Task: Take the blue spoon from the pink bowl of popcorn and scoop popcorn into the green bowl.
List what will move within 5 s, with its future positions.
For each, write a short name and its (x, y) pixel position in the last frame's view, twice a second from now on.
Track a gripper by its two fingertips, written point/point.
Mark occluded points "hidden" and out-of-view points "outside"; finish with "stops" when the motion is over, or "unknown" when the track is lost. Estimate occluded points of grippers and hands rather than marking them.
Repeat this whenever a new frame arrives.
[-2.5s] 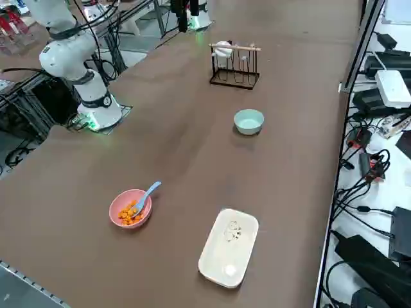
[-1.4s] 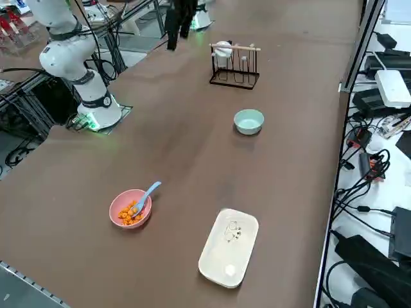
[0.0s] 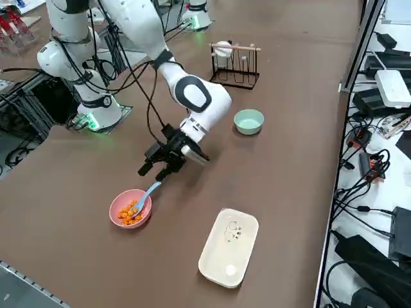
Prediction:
blue plastic spoon: (144, 200) (144, 200) (144, 200) (144, 200) (144, 200) (144, 200) (143, 200) (142, 200) (140, 200) (148, 186) (161, 167)
small portion of orange popcorn: (133, 210) (133, 210) (133, 210) (133, 210) (133, 210) (133, 210) (133, 210) (133, 210) (131, 210) (140, 196) (153, 177)
gripper: (141, 174)/(157, 181) (145, 175)/(160, 183) (145, 184)/(158, 192) (146, 188)/(156, 195) (146, 187)/(153, 193) (148, 187)/(154, 192) (150, 187)/(155, 191) (151, 188)/(154, 190) (149, 186)/(150, 188) (148, 181)/(149, 183) (163, 164)/(164, 166)

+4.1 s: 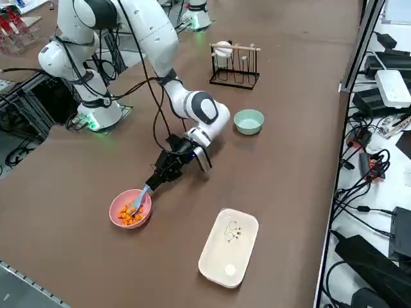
blue plastic spoon: (139, 200) (152, 181) (164, 162) (177, 144) (200, 116) (222, 98) (238, 95) (248, 97) stops
small portion of orange popcorn: (131, 210) (144, 191) (156, 172) (169, 153) (193, 126) (217, 108) (233, 107) (244, 112) (244, 122) (241, 123) (239, 124)
gripper: (149, 186)/(150, 187) (150, 178)/(151, 180) (168, 158)/(169, 161) (192, 127)/(193, 130) (214, 98)/(214, 100) (233, 78)/(233, 81) (247, 80)/(247, 81) (255, 79)/(255, 81) (254, 83)/(254, 84) (252, 87)/(252, 87) (254, 83)/(254, 83)

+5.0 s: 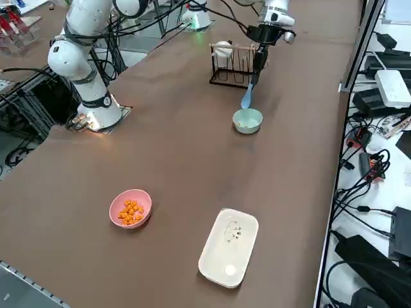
blue plastic spoon: (248, 96) (226, 111) (205, 127) (182, 148) (153, 182) (147, 190) (141, 199) (138, 202) (136, 205) stops
gripper: (254, 83)/(254, 83) (243, 86)/(244, 86) (222, 104)/(223, 105) (192, 129)/(192, 130) (164, 163)/(165, 165) (149, 177)/(151, 178) (144, 182)/(148, 185) (145, 173)/(158, 182) (155, 150)/(171, 154) (166, 109)/(185, 107) (186, 74)/(205, 64)

